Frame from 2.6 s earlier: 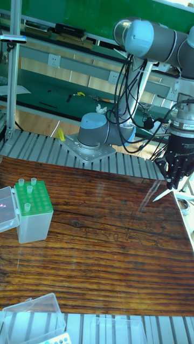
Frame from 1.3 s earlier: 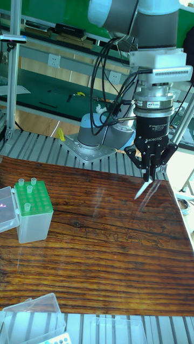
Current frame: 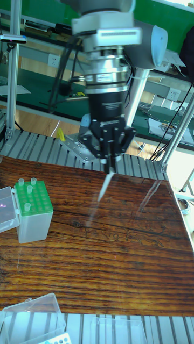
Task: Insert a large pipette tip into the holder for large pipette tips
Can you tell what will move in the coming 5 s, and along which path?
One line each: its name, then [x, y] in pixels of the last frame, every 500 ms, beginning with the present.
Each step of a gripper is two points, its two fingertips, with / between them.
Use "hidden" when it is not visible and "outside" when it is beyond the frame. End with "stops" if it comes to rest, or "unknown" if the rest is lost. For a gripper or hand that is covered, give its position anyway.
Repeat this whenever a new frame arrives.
large translucent pipette tip: [106, 185] [102, 186] [99, 186] [86, 185] [64, 180] [52, 174] [41, 168] [38, 170] [36, 174] [35, 178] [33, 179]
black two-finger gripper: [107, 173]/[114, 173] [102, 173]/[109, 172] [96, 173]/[104, 172] [82, 172]/[91, 170] [59, 168]/[67, 166] [47, 161]/[55, 159] [35, 154]/[43, 152] [32, 155]/[40, 153] [31, 159]/[39, 157] [30, 163]/[38, 161] [27, 165]/[35, 163]

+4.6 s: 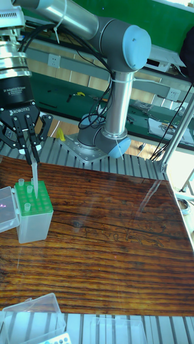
large translucent pipette tip: [35, 179] [33, 179] [32, 178] [35, 173] [36, 180] [36, 180] [36, 182] [37, 183] [37, 185] [38, 187] [38, 188]
black two-finger gripper: [30, 164]/[38, 162] [27, 165]/[35, 163] [26, 164]/[34, 162] [28, 160]/[36, 159] [28, 162]/[36, 161] [29, 165]/[37, 164] [30, 168]/[38, 166] [30, 170]/[38, 169] [31, 173]/[39, 171] [32, 175]/[40, 173] [32, 176]/[40, 174]

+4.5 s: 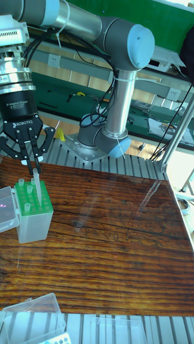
large translucent pipette tip: [38, 187] [38, 188] [38, 189] [38, 190] [39, 191] [39, 192] [41, 194] [42, 195] [42, 196] [35, 210] [30, 219]
clear tip box with green rack: [28, 211] [28, 211] [28, 211] [28, 211] [28, 211] [28, 211] [28, 211] [29, 211] [28, 210] [22, 215] [17, 218]
black two-finger gripper: [32, 175]/[40, 173] [32, 176]/[40, 174] [32, 177]/[40, 176] [32, 179]/[40, 177] [33, 180]/[41, 178] [33, 181]/[41, 180] [35, 183]/[42, 181] [36, 185]/[44, 183] [37, 187]/[44, 185] [33, 187]/[48, 184] [30, 186]/[49, 182]

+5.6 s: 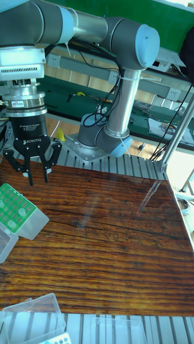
large translucent pipette tip: [28, 219] [28, 219] [28, 219] [28, 219] [28, 219] [30, 218] [31, 216] [33, 214] [36, 212] [38, 211] [39, 210]
clear tip box with green rack: [16, 219] [16, 219] [16, 219] [16, 219] [16, 219] [17, 218] [18, 217] [20, 215] [21, 214] [23, 212] [23, 212]
black two-finger gripper: [32, 185]/[47, 182] [25, 187]/[36, 185] [18, 189]/[25, 188] [11, 191]/[15, 191] [9, 196]/[12, 196] [11, 197]/[14, 197] [13, 197]/[16, 197] [17, 195]/[20, 195] [22, 193]/[25, 193] [26, 191]/[29, 191] [30, 189]/[33, 189]

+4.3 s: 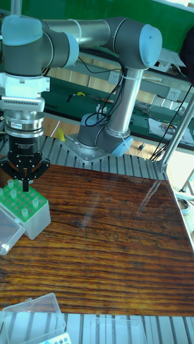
large translucent pipette tip: [38, 211] [39, 211] [40, 210] [42, 209] [43, 209] [45, 208] stops
clear tip box with green rack: [22, 213] [23, 212] [24, 211] [25, 211] [27, 210] [28, 209] stops
black two-finger gripper: [24, 191]/[27, 191] [28, 190]/[31, 190] [32, 188]/[35, 188] [36, 187]/[39, 187] [39, 185]/[42, 185] [42, 184]/[45, 184] [44, 183]/[47, 183] [42, 187]/[45, 187] [40, 191]/[44, 192] [39, 195]/[42, 195] [55, 197]/[58, 198]

